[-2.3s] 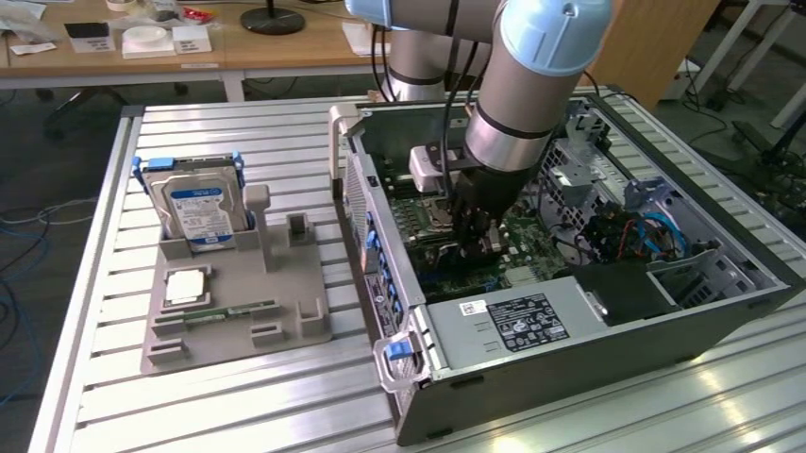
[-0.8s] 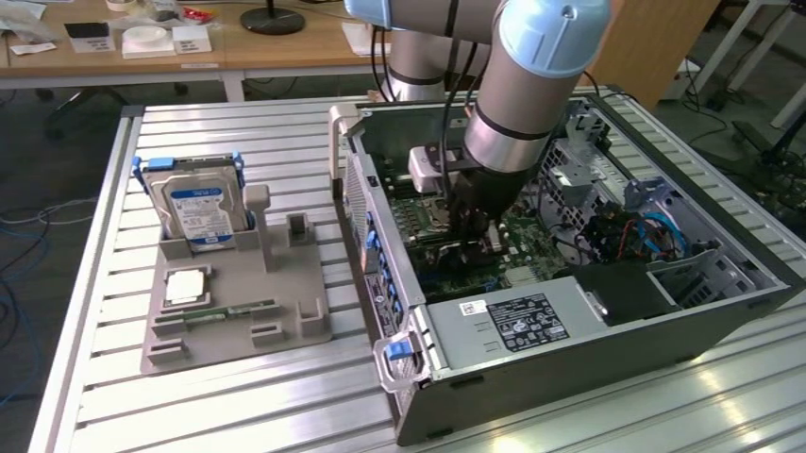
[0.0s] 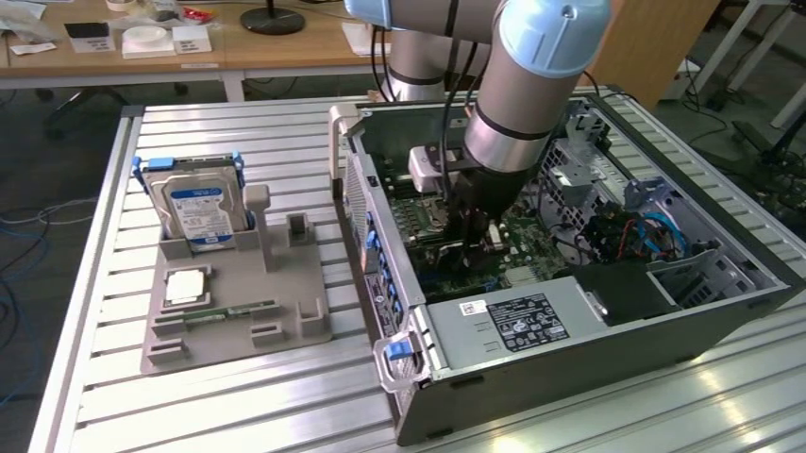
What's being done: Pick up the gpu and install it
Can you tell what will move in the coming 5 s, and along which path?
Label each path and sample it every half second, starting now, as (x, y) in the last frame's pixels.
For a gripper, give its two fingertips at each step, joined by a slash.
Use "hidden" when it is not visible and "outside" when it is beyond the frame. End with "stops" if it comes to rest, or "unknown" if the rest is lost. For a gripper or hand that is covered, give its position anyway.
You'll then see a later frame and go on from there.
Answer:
gripper: (450, 238)/(461, 268) (451, 236)/(462, 266) (453, 229)/(464, 259) (455, 221)/(467, 251) (457, 213)/(469, 243) (459, 206)/(472, 236) stops

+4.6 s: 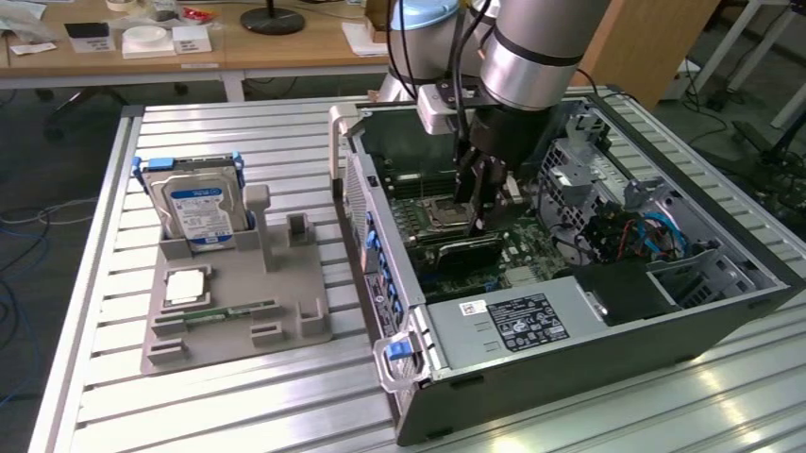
gripper: (460, 203)/(473, 233) (461, 207)/(471, 231) (464, 215)/(468, 224) (466, 219)/(466, 219) (466, 219)/(466, 219) (465, 221)/(465, 221) (465, 224)/(465, 225) (465, 226)/(465, 226) stops

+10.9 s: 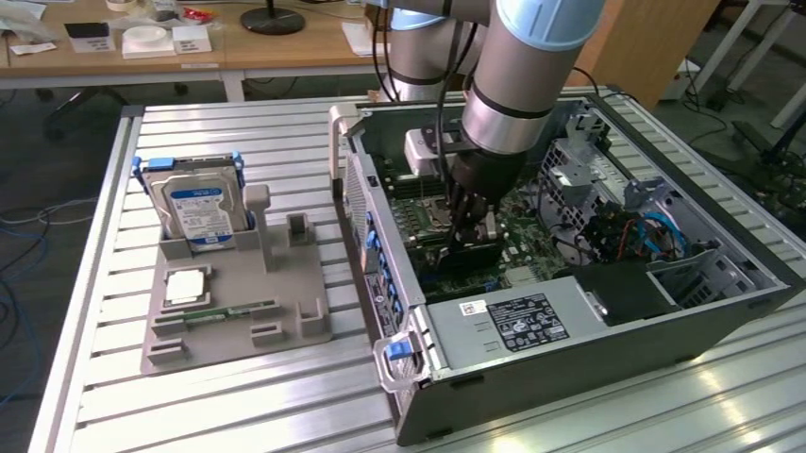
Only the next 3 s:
gripper: (453, 244)/(453, 244) (453, 244)/(453, 244) (454, 241)/(454, 241) (456, 234)/(456, 235) (459, 224)/(459, 224) (460, 218)/(461, 218) (461, 217)/(461, 217)

